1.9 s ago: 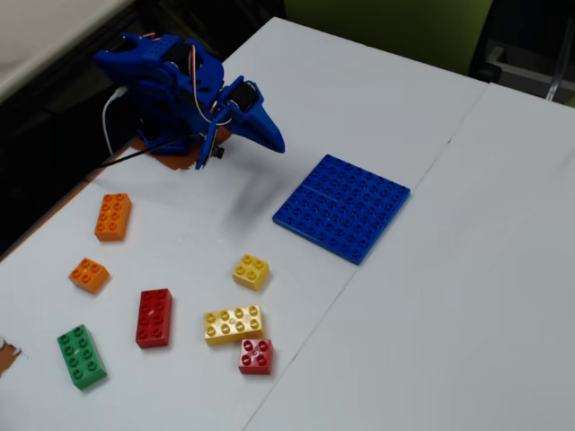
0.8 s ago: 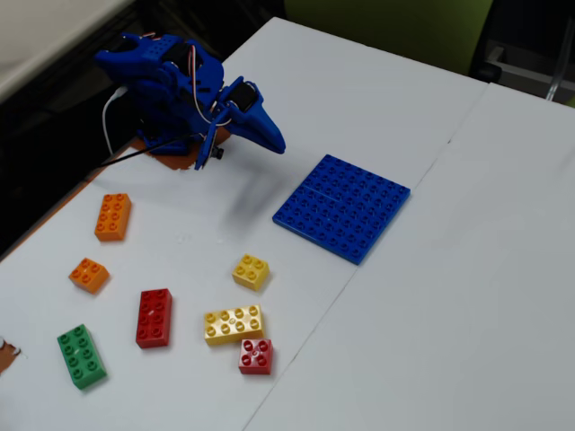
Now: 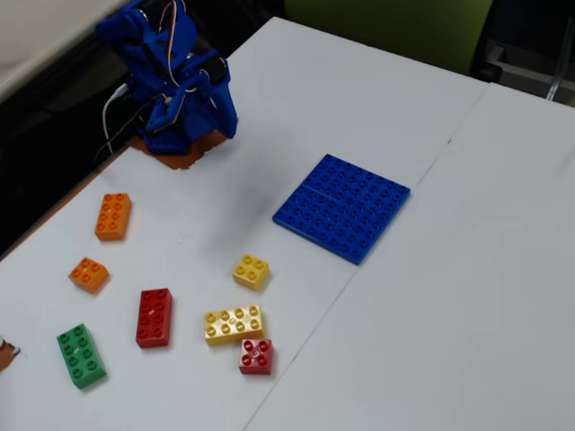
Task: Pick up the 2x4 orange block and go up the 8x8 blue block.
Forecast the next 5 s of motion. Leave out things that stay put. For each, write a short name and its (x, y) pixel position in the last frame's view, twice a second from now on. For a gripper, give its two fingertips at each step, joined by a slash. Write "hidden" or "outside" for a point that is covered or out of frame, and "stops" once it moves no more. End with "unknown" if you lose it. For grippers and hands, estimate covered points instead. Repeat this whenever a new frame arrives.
orange 2x4 block: (113, 216) (113, 216) (113, 216) (113, 216) (113, 216) (113, 216) (113, 216) (112, 216) (110, 217) (105, 218) (102, 212)
gripper: (238, 134)/(238, 134) (187, 125)/(187, 125) (142, 159)/(142, 159) (113, 171)/(113, 171) (99, 194)/(89, 209) (107, 201)/(99, 227) (103, 201)/(96, 231) (100, 214)/(93, 243) (103, 216)/(97, 243) (104, 217)/(100, 235) (101, 214)/(96, 231)

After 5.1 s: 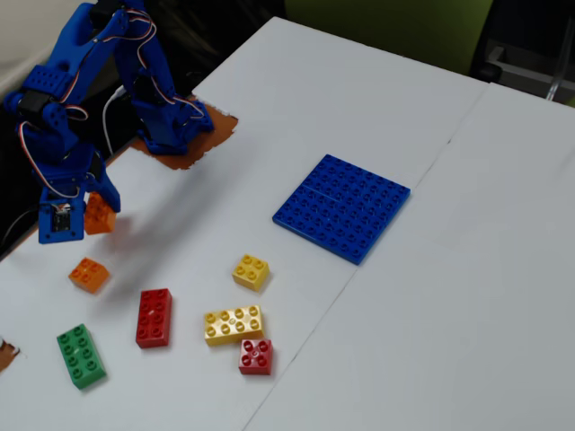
orange 2x4 block: (102, 210) (159, 197) (226, 182) (262, 177) (291, 174) (319, 171) (325, 173) stops
gripper: (101, 210)/(97, 227) (155, 200)/(155, 214) (221, 189)/(229, 199) (279, 186)/(294, 195) (307, 177)/(325, 186) (316, 180)/(332, 190) stops

